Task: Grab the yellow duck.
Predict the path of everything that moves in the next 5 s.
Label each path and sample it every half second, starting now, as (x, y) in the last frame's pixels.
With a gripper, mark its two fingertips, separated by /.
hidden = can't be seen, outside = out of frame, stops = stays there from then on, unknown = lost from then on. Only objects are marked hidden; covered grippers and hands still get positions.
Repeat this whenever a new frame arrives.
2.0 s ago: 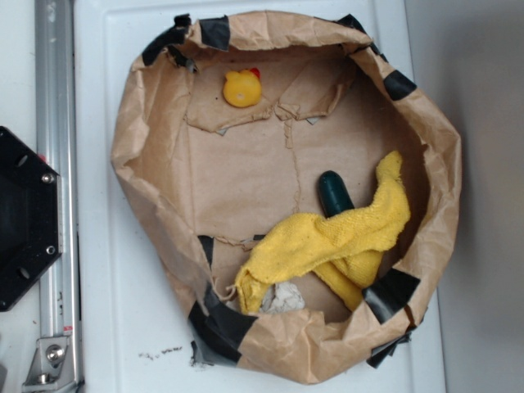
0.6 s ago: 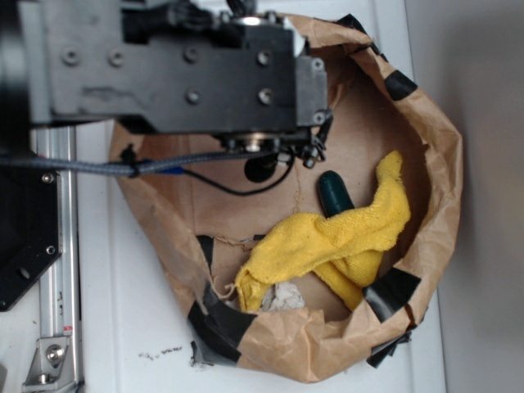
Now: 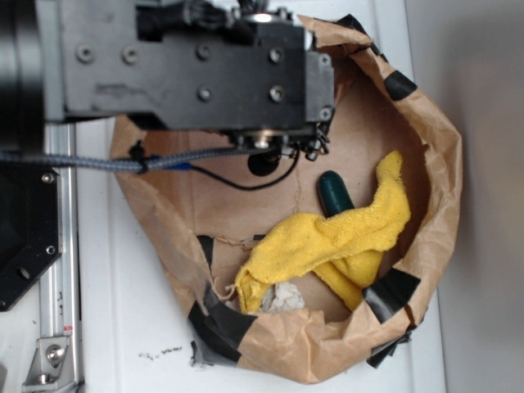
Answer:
black robot gripper: (231, 59)/(288, 127) (228, 62)/(301, 114) (222, 66)/(304, 99) (204, 74)/(288, 98) (200, 75)/(285, 98) (197, 75)/(282, 98) (193, 76)/(278, 96) (189, 75)/(274, 89) (189, 71)/(275, 84) (195, 71)/(282, 85) (200, 72)/(289, 85)

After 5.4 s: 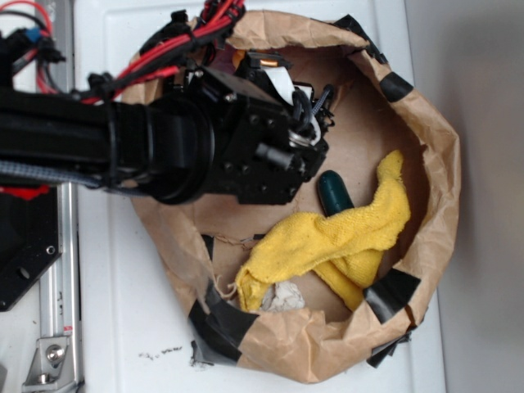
yellow rubber duck: (250, 66) (250, 64) hidden (230, 54) (235, 52) (235, 52) (235, 52) (239, 53) hidden hidden hidden
black robot gripper: (205, 72)/(295, 86) (205, 69)/(296, 84) (205, 67)/(285, 85) (207, 69)/(268, 85) (218, 72)/(256, 83) (218, 72)/(256, 83) (218, 72)/(256, 83) (209, 71)/(262, 83) (198, 64)/(273, 79) (208, 53)/(286, 69) (219, 42)/(299, 60)

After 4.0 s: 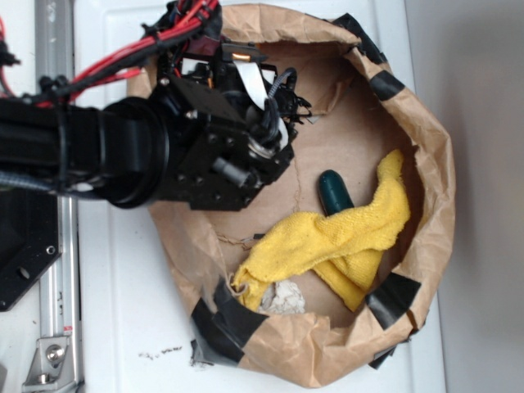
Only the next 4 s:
black robot gripper: (198, 64)/(273, 79) (208, 53)/(286, 69) (219, 42)/(299, 60) (226, 39)/(299, 57) (231, 43)/(289, 58) (233, 53)/(278, 66) (237, 97)/(279, 111) (242, 120)/(287, 138) (242, 102)/(287, 123)

